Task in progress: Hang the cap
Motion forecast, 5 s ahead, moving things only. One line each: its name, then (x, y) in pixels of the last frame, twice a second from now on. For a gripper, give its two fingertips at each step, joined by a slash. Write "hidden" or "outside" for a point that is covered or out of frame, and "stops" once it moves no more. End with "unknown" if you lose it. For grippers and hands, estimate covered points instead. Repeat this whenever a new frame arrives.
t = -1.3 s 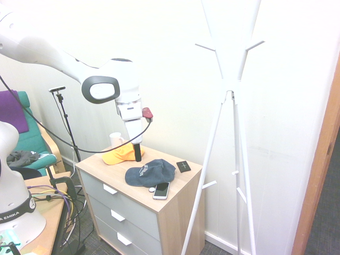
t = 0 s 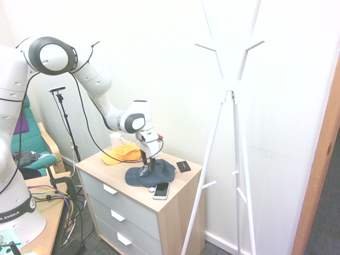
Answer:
dark blue baseball cap: (151, 173) (151, 173) (151, 173) (151, 174) (152, 174) (156, 168) (157, 150) (162, 119) (167, 80) (168, 44) (179, 32)
gripper: (152, 168)/(146, 162) (158, 171)/(150, 166) (159, 171)/(151, 167) (157, 171)/(153, 169) (156, 170)/(154, 169) (154, 162)/(154, 162) (151, 140)/(151, 140) (154, 107)/(154, 107) (158, 63)/(158, 63) (157, 24)/(157, 24) (167, 6)/(167, 6)

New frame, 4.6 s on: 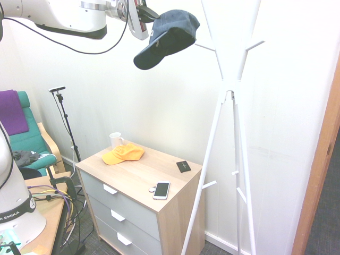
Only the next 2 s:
dark blue baseball cap: (168, 38) (182, 31) (201, 65) (198, 70) (196, 77)
gripper: (158, 18)/(158, 18) (172, 9)/(172, 9) (190, 52)/(190, 52) (185, 54)/(185, 54) (182, 57)/(182, 63)

